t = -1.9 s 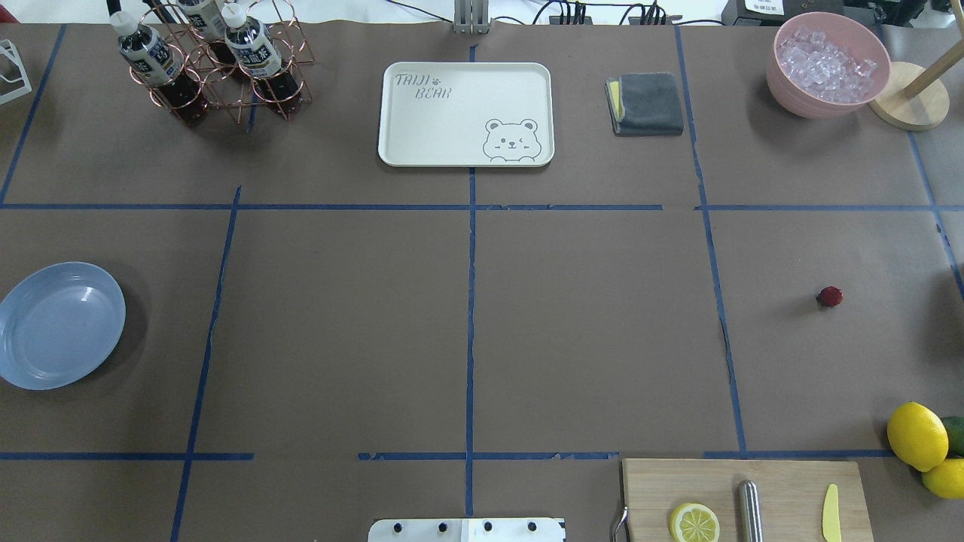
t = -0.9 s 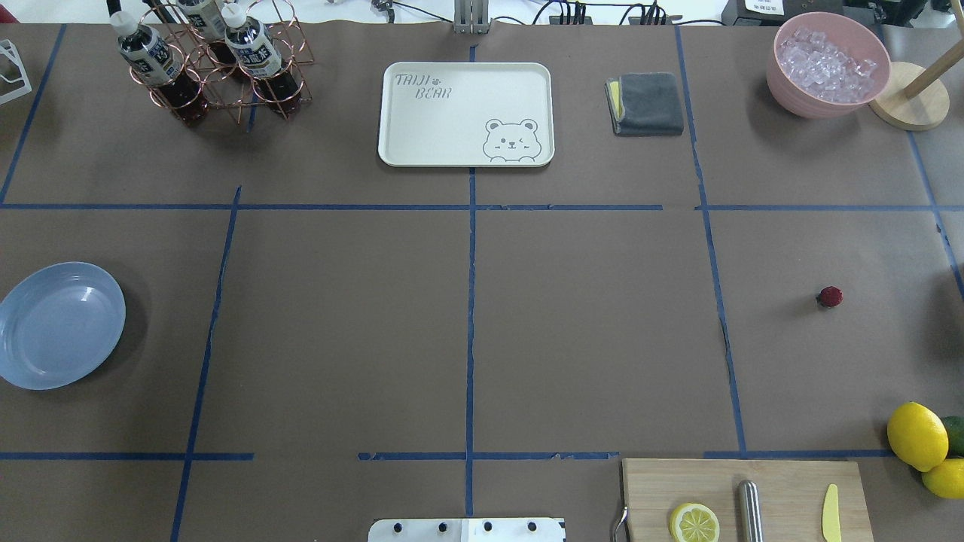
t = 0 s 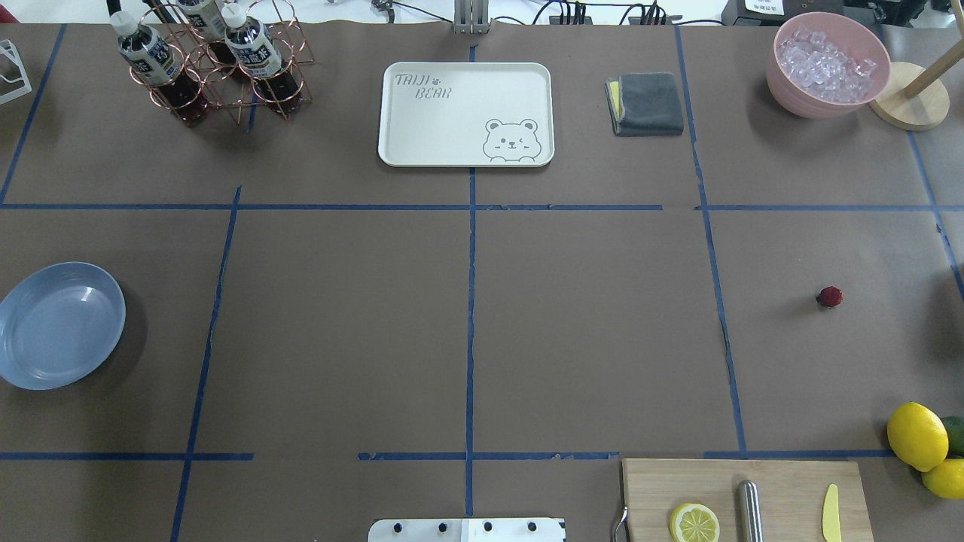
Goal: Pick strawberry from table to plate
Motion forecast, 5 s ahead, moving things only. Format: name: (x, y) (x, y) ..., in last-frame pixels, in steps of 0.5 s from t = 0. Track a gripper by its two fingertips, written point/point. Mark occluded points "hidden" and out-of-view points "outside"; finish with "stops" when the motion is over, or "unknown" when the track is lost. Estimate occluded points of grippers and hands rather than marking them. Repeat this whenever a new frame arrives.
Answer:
blue plate: (59, 325) (59, 325) (59, 325) (60, 326) (65, 326) (117, 322) (278, 306) (440, 290) (473, 315) (480, 327) (480, 328)
robot's left gripper: outside outside/(5, 311) outside/(24, 319) outside/(28, 324) (10, 323)/(15, 323) (47, 285)/(50, 285) (213, 219)/(216, 219) (375, 300)/(377, 299) (411, 336)/(414, 335) (402, 331)/(422, 321) (354, 285)/(405, 260)
robot's right gripper: outside outside outside outside outside outside outside (901, 163)/(952, 168) (869, 175)/(920, 181) (845, 190)/(896, 196) (807, 237)/(859, 240)

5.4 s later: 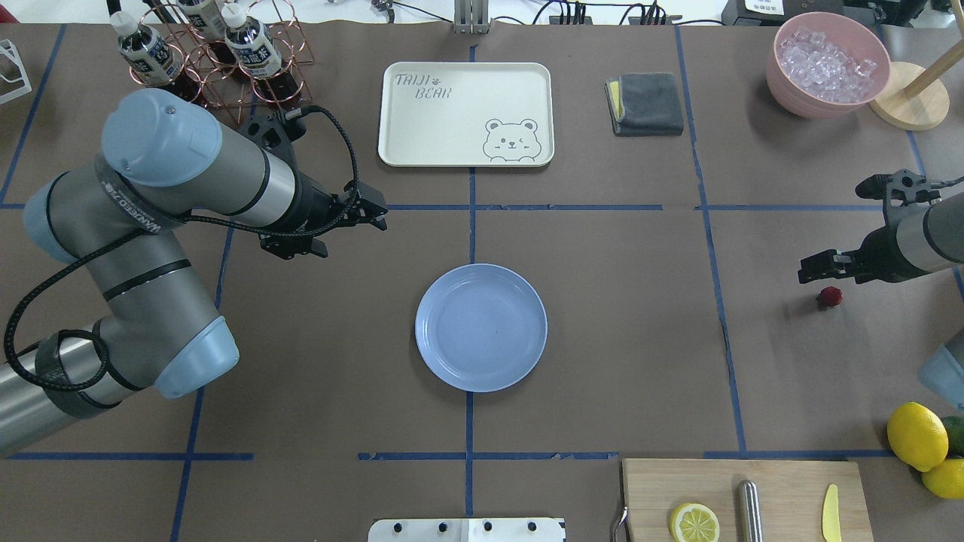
red strawberry: (830, 297) (824, 293) (818, 289) (745, 286) (636, 283) (542, 297) hidden hidden (479, 328) stops
robot's left gripper: (328, 250)/(382, 226) (320, 242)/(374, 218) (307, 229)/(361, 204) (249, 211)/(306, 195) (142, 192)/(201, 190) (28, 164)/(90, 174) outside/(53, 169) outside/(50, 169) outside/(47, 168) outside/(36, 166) outside
robot's right gripper: (794, 279)/(845, 279) (801, 298)/(840, 298) (807, 297)/(825, 296) (753, 268)/(770, 267) (612, 251)/(630, 253) (530, 296)/(549, 296) (484, 319)/(504, 317) (470, 328)/(489, 326) (445, 324)/(493, 323) (493, 277)/(556, 275) (663, 209)/(726, 198)

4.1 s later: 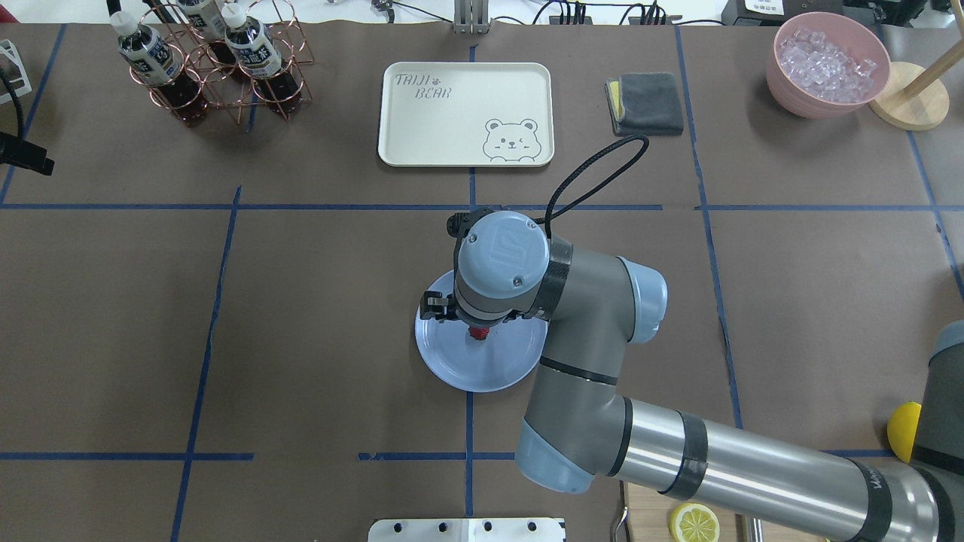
robot's left gripper: outside/(46, 167) outside/(29, 169) outside outside outside outside outside outside outside stops
robot's right gripper: (444, 318)/(497, 317) (524, 264)/(587, 260) (705, 197)/(767, 185) (908, 171)/outside outside outside outside outside stops

